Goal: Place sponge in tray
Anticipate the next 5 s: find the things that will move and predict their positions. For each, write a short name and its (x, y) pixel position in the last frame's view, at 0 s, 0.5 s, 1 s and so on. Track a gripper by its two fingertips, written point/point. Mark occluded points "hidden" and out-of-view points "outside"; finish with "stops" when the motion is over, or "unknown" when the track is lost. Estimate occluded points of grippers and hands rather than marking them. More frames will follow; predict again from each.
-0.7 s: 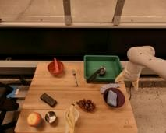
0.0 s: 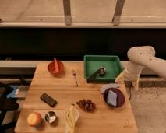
robot's right gripper: (118, 83)/(137, 90) (118, 83)/(137, 90) (118, 83)/(137, 90) (117, 83)/(137, 89) (109, 90)/(129, 94) (106, 93)/(125, 97) (104, 92)/(123, 98) (104, 91)/(122, 98) (104, 93)/(122, 98) (105, 93)/(123, 99) (106, 92)/(123, 98)

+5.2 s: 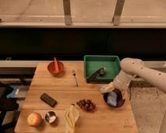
blue sponge: (112, 98) (113, 99) (113, 99) (114, 99) (114, 96) (113, 87) (112, 77) (112, 73) (113, 71) (114, 69) (112, 70)
robot's right gripper: (106, 92)/(123, 98) (109, 95)/(122, 101) (113, 97)/(116, 99) (113, 98)/(115, 98) (113, 94)/(114, 95) (112, 86)/(113, 87) (111, 75)/(112, 75) (112, 70)/(113, 70) (112, 70)/(113, 70) (113, 66)/(114, 66) (110, 68)/(114, 69)

